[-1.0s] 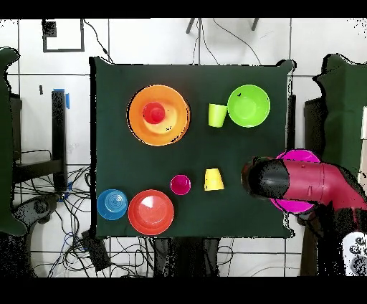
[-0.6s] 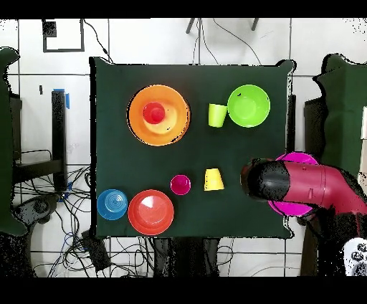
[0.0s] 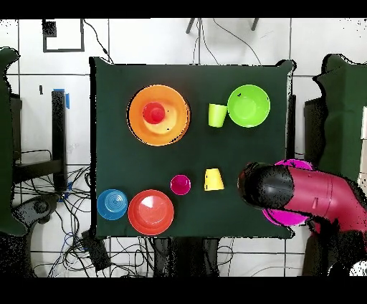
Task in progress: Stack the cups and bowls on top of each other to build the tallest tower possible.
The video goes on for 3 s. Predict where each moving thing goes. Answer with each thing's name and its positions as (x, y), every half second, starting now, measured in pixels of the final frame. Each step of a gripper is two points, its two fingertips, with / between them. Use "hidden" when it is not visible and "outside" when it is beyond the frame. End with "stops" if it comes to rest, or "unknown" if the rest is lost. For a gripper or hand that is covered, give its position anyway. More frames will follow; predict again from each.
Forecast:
large magenta bowl: (291, 193) (284, 189) (270, 182) (249, 173) (233, 169) (215, 166) (204, 165)
gripper: (269, 173)/(269, 173) (266, 174)/(266, 174) (260, 168)/(260, 168) (239, 161)/(239, 161) (221, 157)/(221, 157) (200, 154)/(200, 154) (185, 152)/(185, 152)

